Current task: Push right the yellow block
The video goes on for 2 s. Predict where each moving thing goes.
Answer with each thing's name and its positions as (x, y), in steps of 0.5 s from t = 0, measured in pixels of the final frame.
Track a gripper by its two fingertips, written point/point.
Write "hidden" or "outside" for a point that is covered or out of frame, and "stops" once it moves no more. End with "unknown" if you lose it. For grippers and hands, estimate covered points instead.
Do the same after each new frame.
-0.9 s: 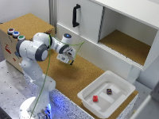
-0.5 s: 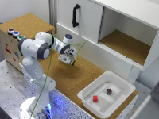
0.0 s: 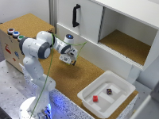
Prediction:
yellow block: (68, 63) (72, 65) (76, 67) (80, 69) (85, 70)
gripper: (67, 59)/(67, 59) (71, 60)/(71, 60) (75, 62)/(75, 62) (80, 65)/(80, 64) (84, 65)/(84, 65)

